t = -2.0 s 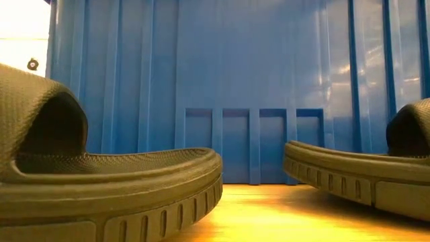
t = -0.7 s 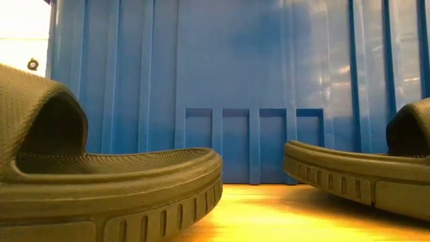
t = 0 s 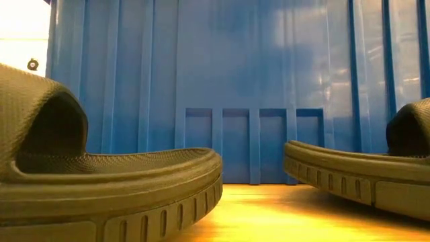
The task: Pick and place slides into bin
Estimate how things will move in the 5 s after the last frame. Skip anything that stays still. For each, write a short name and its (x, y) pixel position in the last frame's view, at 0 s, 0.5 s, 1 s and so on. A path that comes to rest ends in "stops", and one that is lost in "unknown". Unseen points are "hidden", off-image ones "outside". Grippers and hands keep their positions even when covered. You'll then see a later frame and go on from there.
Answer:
blue plastic bin: (247, 86) (247, 86) (247, 86) (247, 86) (244, 86) (238, 86) (231, 86) (226, 86) stops

